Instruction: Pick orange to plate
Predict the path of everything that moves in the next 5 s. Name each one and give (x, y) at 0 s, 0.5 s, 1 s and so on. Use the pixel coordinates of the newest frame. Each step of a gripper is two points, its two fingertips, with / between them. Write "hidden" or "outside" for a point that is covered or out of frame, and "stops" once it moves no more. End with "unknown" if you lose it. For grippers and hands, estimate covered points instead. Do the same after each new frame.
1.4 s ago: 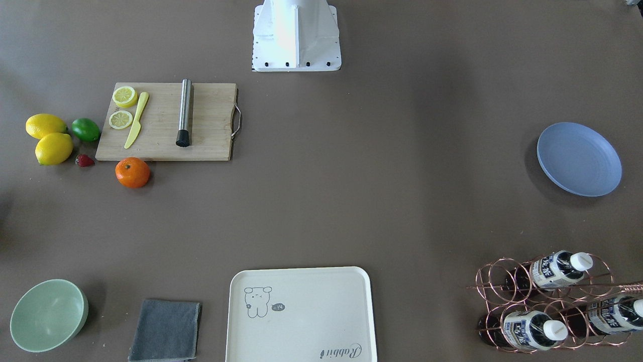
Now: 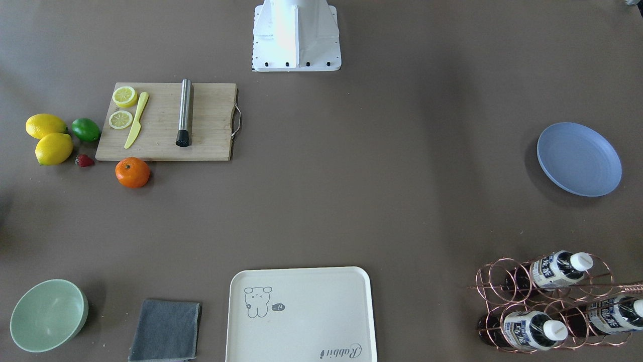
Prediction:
robot's left gripper: outside outside outside outside outside outside outside outside/(641, 145) outside/(619, 157) (640, 168)/(611, 164) (629, 175)/(603, 170)

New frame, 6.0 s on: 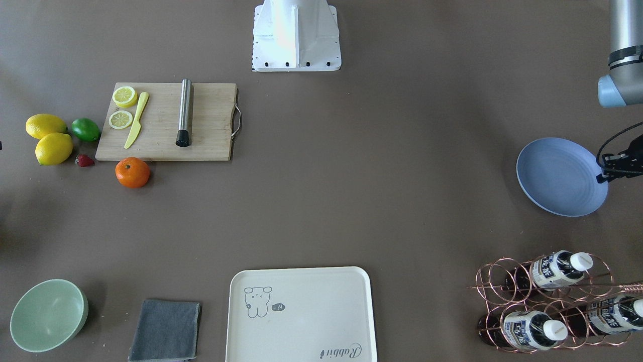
blue plate: (563, 177) (474, 168) (385, 160) (331, 158) (309, 161) (294, 163) stops
orange: (133, 173) (133, 173) (133, 173) (133, 173) (133, 173) (133, 173) (133, 173) (133, 173) (133, 173) (133, 173) (155, 169)
robot's left gripper: (590, 179)/(588, 178) (521, 163)/(520, 163) (409, 151)/(408, 151) (350, 152)/(348, 152) (335, 149)/(332, 149) (349, 151)/(323, 147) (381, 157)/(351, 154) (395, 157)/(365, 156) (399, 153)/(369, 152) stops
robot's right gripper: (0, 146)/outside (4, 147)/outside (8, 148)/outside (14, 151)/outside (23, 154)/outside (62, 159)/(21, 175) (129, 164)/(90, 177) (146, 168)/(108, 179) (147, 166)/(110, 177) (150, 166)/(114, 176) (147, 170)/(117, 178)

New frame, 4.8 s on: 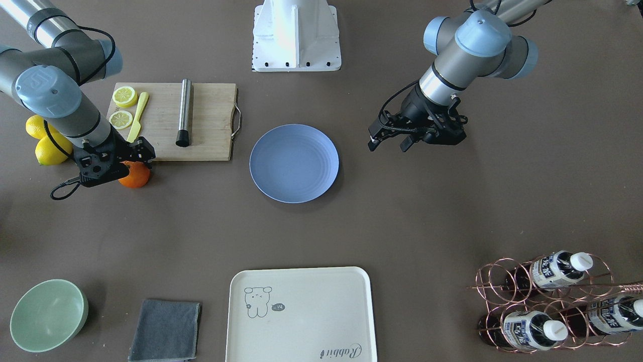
orange: (133, 173) (184, 163) (236, 154) (276, 148) (282, 150) (288, 153) stops
robot's left gripper: (400, 150)/(370, 149) (401, 150)/(371, 149) (434, 154)/(403, 155) (489, 163)/(457, 162) (495, 163)/(463, 162) (495, 163)/(463, 162) (496, 163)/(463, 162) (532, 167)/(497, 165) outside/(606, 152) outside outside
robot's right gripper: (148, 168)/(115, 178) (153, 168)/(124, 177) (229, 157)/(200, 164) (302, 145)/(274, 150) (307, 153)/(280, 157) (306, 154)/(279, 158) (309, 152)/(275, 157) (273, 159)/(235, 165) (119, 184)/(75, 194) outside outside

